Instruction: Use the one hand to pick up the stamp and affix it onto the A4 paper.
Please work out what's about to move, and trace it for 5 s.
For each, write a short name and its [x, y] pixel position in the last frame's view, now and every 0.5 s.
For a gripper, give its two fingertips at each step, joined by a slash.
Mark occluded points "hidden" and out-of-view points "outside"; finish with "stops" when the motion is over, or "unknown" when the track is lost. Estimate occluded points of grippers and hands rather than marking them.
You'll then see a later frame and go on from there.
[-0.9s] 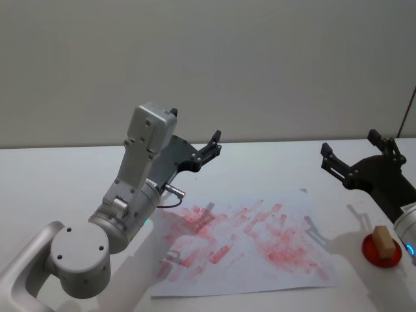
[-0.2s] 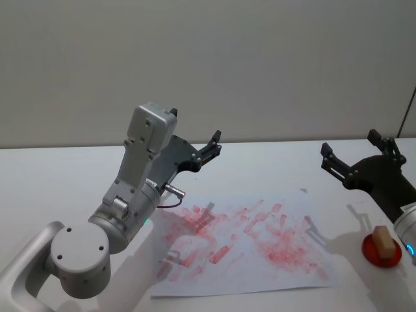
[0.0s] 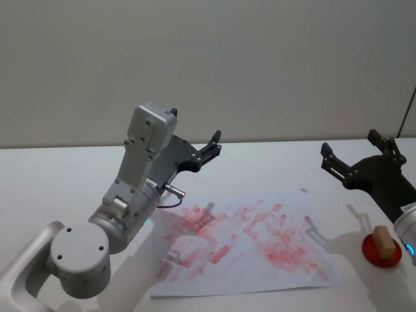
wooden block stamp: [384, 242] [384, 242] [384, 242] [384, 242] [384, 242] [384, 242] [384, 242] [383, 242] [380, 241] [377, 239] [371, 234]
robot's right gripper: [324, 149]/[368, 136] [324, 149]/[368, 136] [325, 150]/[369, 137] [346, 178]/[393, 167] [373, 211]/outside [365, 231]/[410, 225] [357, 246]/[401, 239] [355, 250]/[398, 242] [363, 248]/[388, 244] [371, 248]/[381, 247] [366, 240]/[376, 238]

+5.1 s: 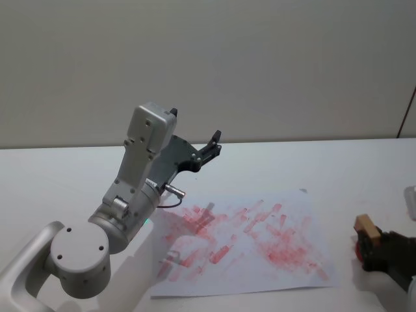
wooden block stamp: [367, 229] [337, 211] [299, 211] [274, 233] [270, 226] [266, 220] [269, 195] [299, 183] [343, 201] [361, 225] [365, 236]
robot's right gripper: [362, 236]/[372, 233] [333, 219]/[341, 215] [296, 218]/[304, 213] [273, 239]/[279, 234] [269, 249]/[274, 243] [265, 239]/[270, 232] [267, 204]/[273, 197] [297, 191]/[304, 186] [338, 209]/[346, 205] [357, 234]/[365, 230] [360, 244]/[369, 240]

